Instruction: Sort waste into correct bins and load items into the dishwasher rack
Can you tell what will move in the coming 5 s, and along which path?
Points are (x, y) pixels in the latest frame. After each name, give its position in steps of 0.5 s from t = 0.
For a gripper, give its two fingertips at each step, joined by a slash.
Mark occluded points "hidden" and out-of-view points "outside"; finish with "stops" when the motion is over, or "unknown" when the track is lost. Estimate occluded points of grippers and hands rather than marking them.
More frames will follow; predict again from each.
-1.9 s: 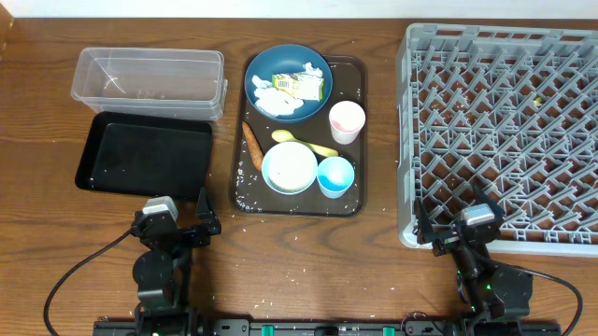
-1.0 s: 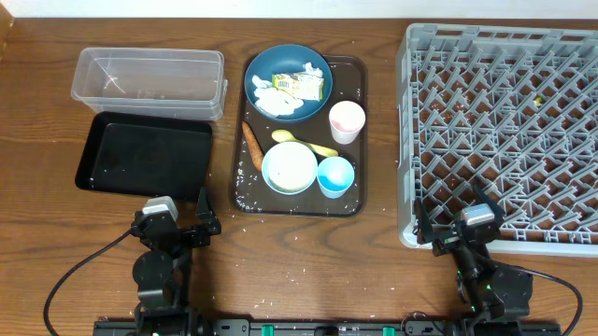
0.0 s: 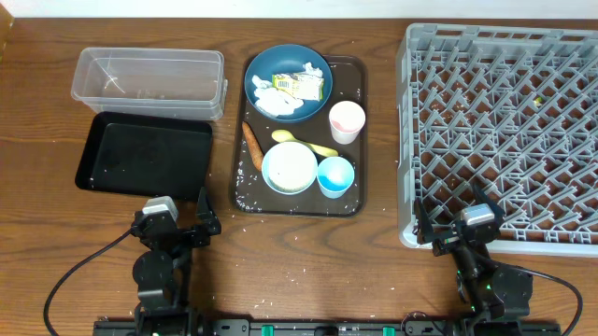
yellow-green snack wrapper: (298, 87) (298, 87) (298, 87) (298, 87) (298, 87) (298, 87) (298, 87) (298, 87) (299, 94) (298, 95) (278, 80)
crumpled white napkin: (276, 98) (276, 98) (276, 98) (276, 98) (276, 98) (276, 98) (276, 98) (276, 98) (279, 100) (283, 101) (266, 88)
robot's left gripper: (159, 199)/(204, 191) (159, 199)/(204, 191) (165, 184)/(212, 182) (154, 140)/(203, 138) (199, 78)/(248, 77) (254, 89)/(296, 86) (262, 63)/(304, 48) (270, 84)/(307, 68) (271, 97)/(306, 81) (285, 92)/(290, 90) (279, 69)/(280, 68)
robot's right gripper: (419, 198)/(469, 185) (419, 198)/(469, 185) (424, 193)/(477, 180) (440, 168)/(504, 149) (425, 117)/(481, 92) (415, 111)/(465, 92) (414, 116)/(464, 98) (414, 130)/(462, 115) stops

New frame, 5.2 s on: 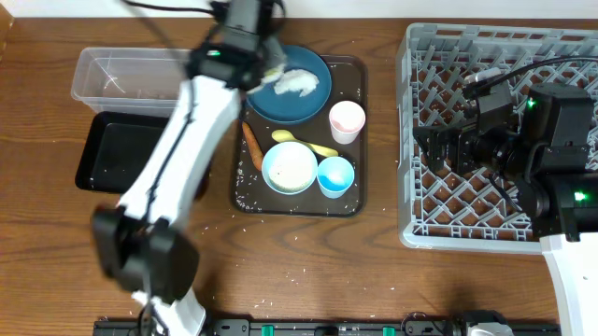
yellow-green snack wrapper: (264, 70) (208, 73) (194, 79) (192, 80) (192, 80) (192, 80) (192, 80) (192, 80) (192, 80) hidden hidden
crumpled white napkin: (254, 80) (199, 84) (198, 93) stops
robot's left gripper: (253, 49)/(254, 49) (172, 45)/(173, 44) (165, 66)/(180, 53) (189, 53)/(219, 33) (271, 76)/(307, 73) (274, 81)/(305, 80) (291, 85)/(292, 85) (280, 58)/(308, 56) (279, 75)/(308, 74) (291, 79)/(292, 79) (228, 27)/(229, 26)

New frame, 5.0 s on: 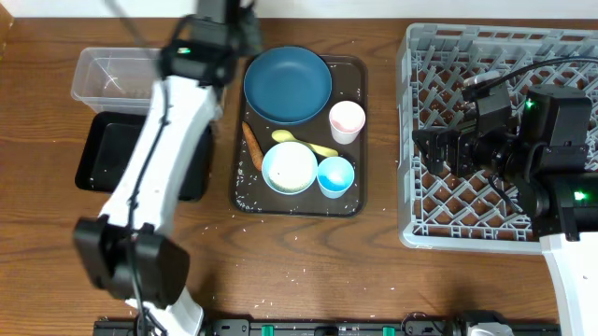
orange carrot: (252, 146) (252, 146) (252, 146) (252, 146) (252, 146) (252, 146) (234, 150) (202, 156) (171, 163) (159, 171) (159, 175)
robot's left gripper: (228, 27)/(229, 26) (165, 70)/(184, 57) (168, 75)/(201, 56) (200, 113)/(234, 94) (231, 137)/(253, 120) (243, 154)/(263, 140) (255, 152)/(258, 151) (216, 132)/(220, 128) (149, 160)/(151, 155) (156, 188)/(171, 157) (203, 136)/(237, 113)

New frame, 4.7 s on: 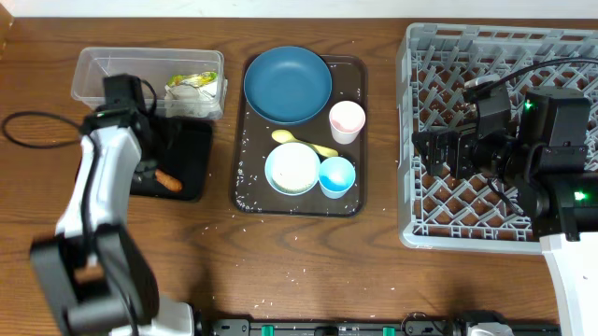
light blue cup: (337, 176) (337, 176) (337, 176) (337, 176) (336, 167) (315, 125) (308, 106) (316, 108) (363, 124) (419, 141) (450, 160)
robot's left gripper: (153, 169)/(171, 134) (256, 134)/(294, 124) (299, 165)/(333, 166) (305, 174)/(326, 175) (325, 170)/(326, 170) (289, 122)/(289, 121) (286, 111)/(287, 110) (300, 117)/(300, 116) (296, 119)/(300, 111) (256, 111)/(271, 100) (237, 117)/(255, 106)
robot's right gripper: (413, 137)/(461, 125) (413, 137)/(461, 125) (413, 140)/(460, 129) (413, 141)/(460, 129) (413, 140)/(460, 129) (399, 114)/(441, 94) (357, 116)/(368, 92) (308, 124)/(317, 101) (316, 113)/(326, 99) (432, 104)/(463, 106) (432, 158)/(462, 161)

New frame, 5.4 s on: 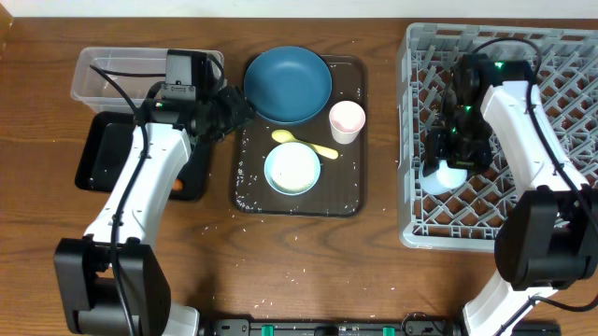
pink cup: (347, 121) (347, 121) (345, 122) (344, 124) (332, 107) (314, 83) (314, 88) (325, 91) (419, 112) (492, 153) (496, 178)
robot's left gripper: (237, 117)/(255, 107) (271, 111)/(292, 106) (306, 108)/(335, 107) (315, 123)/(336, 123) (332, 126)/(333, 126) (287, 80)/(287, 80) (297, 93)/(298, 93) (303, 100)/(306, 95) (289, 90)/(298, 82) (260, 110)/(275, 101) (249, 112)/(265, 103)
robot's right gripper: (428, 175)/(456, 178) (419, 164)/(466, 170) (430, 122)/(480, 128) (430, 122)/(479, 128) (430, 122)/(478, 127) (376, 99)/(400, 90) (323, 111)/(325, 87) (318, 109)/(319, 92) (427, 98)/(452, 98) (491, 152)/(524, 162) (480, 180)/(509, 190)

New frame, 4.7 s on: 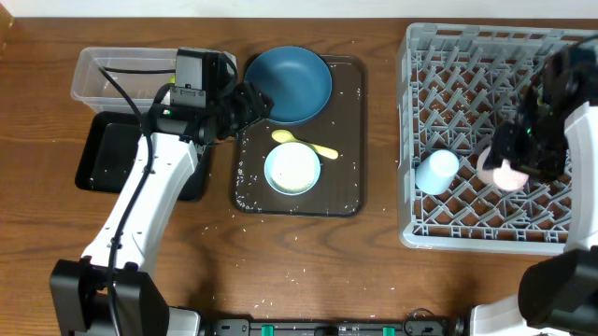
pink cup: (502, 170) (491, 183) (489, 188) (489, 188) hidden hidden (489, 188) stops
dark blue plate: (288, 85) (288, 85) (288, 85) (288, 85) (288, 85) (288, 85) (288, 96) (295, 99) (429, 33) hidden (589, 97)
robot's left gripper: (255, 111)/(270, 101) (248, 114)/(264, 104) (248, 114)/(264, 105) (241, 120)/(258, 112) (209, 125)/(230, 116) (208, 133)/(229, 125) (197, 132)/(218, 124) (198, 134)/(219, 125) (198, 133)/(219, 124) (199, 125)/(219, 115) (199, 120)/(219, 110)
robot's right gripper: (488, 169)/(519, 179) (477, 180)/(507, 192) (482, 153)/(526, 179) (405, 70)/(448, 74) (316, 99)/(351, 95) (317, 87)/(343, 88) (327, 101)/(331, 101) (335, 100)/(335, 100) (494, 21)/(494, 21) outside outside

